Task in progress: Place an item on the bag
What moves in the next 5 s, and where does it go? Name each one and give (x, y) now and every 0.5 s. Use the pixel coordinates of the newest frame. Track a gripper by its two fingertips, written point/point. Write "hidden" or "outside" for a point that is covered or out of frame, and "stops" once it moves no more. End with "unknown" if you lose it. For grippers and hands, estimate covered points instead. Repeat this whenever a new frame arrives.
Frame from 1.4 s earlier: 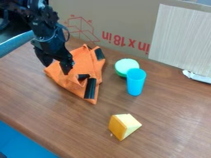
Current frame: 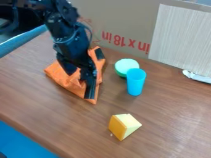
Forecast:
yellow cheese wedge: (124, 126) (124, 126) (124, 126) (130, 124) (134, 123) (134, 123) (134, 122) (121, 106) (95, 65) (76, 65) (74, 61)
black robot gripper: (70, 74)/(90, 84) (88, 90)/(108, 104) (104, 115)/(124, 133) (107, 120)/(126, 140) (110, 122)/(128, 143) (115, 117)/(134, 136) (123, 113)/(139, 130) (110, 99)/(126, 113) (84, 61)/(100, 67) (64, 61)/(82, 67) (63, 58)/(80, 63)

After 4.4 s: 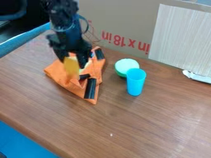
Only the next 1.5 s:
yellow cheese wedge: (76, 66) (74, 62) (76, 61) (79, 61)
black robot gripper: (65, 62)/(82, 68) (63, 59)/(81, 63) (66, 58)/(83, 62) (69, 59)/(88, 63)

